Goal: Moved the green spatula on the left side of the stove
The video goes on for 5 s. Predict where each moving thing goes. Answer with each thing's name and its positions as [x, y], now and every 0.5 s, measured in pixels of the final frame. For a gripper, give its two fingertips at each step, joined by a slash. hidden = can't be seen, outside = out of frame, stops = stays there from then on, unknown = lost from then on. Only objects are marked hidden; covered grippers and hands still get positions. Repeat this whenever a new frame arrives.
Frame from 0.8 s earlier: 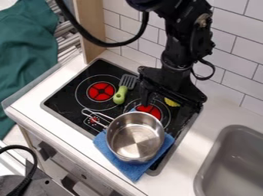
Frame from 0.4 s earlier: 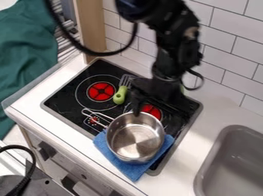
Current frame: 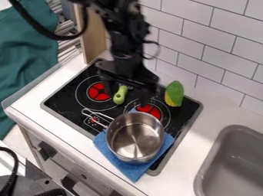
green-handled spatula: [125, 88] [125, 88] [125, 89] [125, 90] [120, 85] [98, 75] [52, 95] [63, 90] [67, 89] [72, 87] [79, 90]
black robot gripper: [110, 95]/[144, 106] [109, 97]/[137, 106] [111, 98]/[134, 105] [114, 99]/[132, 105] [108, 95]/[124, 100] [82, 85]/[99, 90] [36, 107]/[52, 114] [49, 103]/[62, 109] [53, 98]/[66, 105] [58, 92]/[71, 100] [66, 78]/[84, 93]

